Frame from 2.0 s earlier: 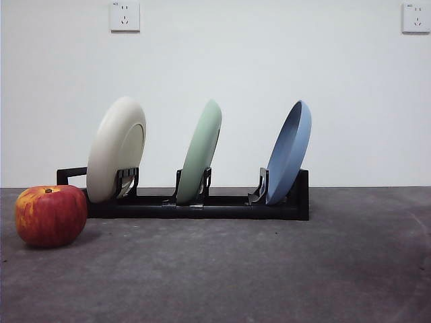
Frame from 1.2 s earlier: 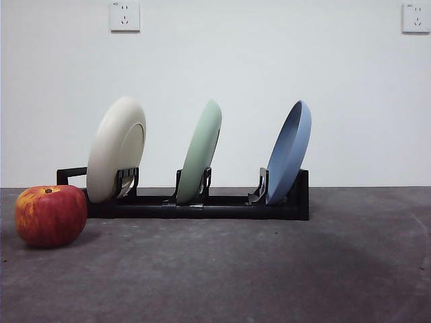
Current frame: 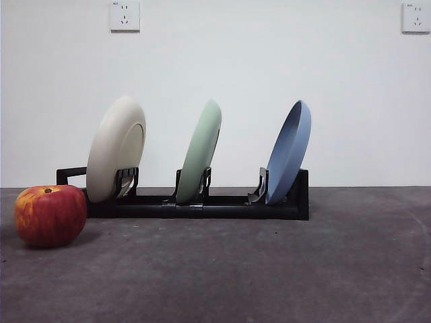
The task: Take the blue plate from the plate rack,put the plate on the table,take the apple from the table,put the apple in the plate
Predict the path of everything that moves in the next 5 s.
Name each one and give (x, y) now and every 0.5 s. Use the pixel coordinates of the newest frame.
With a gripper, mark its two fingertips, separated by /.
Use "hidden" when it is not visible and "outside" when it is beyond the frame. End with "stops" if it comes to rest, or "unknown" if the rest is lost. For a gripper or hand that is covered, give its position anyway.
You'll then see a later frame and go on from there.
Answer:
blue plate: (288, 153) (288, 153) (288, 153) (288, 153) (288, 153) (289, 152) (290, 151) (282, 118) (264, 49) (239, 41) (186, 175)
left gripper: outside (160, 12)/(161, 9) (266, 43)/(268, 40) (290, 71)/(299, 65) (294, 110)/(320, 97) (300, 123)/(316, 119) (305, 119)/(313, 120) (306, 118)/(315, 120) outside (261, 13)/(267, 21) (208, 168)/(212, 177)

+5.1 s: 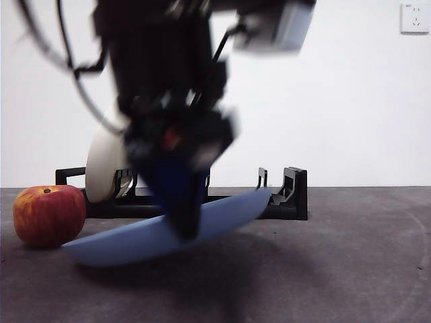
blue plate: (168, 228) (164, 247) (167, 253) stops
red apple: (51, 215) (51, 215) (51, 215) (51, 215) (51, 215) (51, 215) (51, 215) (48, 216) (72, 155) (121, 78) (173, 137)
right gripper: outside outside (379, 36)/(397, 51) (213, 85)/(251, 111) (96, 81)/(171, 120) (35, 105)/(128, 134) (4, 189)/(91, 182) (0, 215)/(79, 211) (30, 167)/(102, 166) (84, 87)/(151, 92) (136, 149)/(206, 143)

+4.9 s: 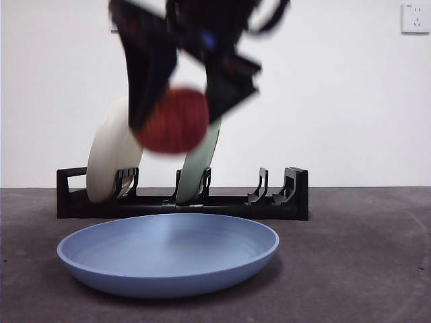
red apple: (170, 120) (183, 204) (179, 219) (175, 224) stops
right gripper: (134, 131)/(204, 126) (143, 220)/(214, 208) (136, 239)/(212, 228) (134, 181)/(215, 186) outside outside outside outside outside outside outside

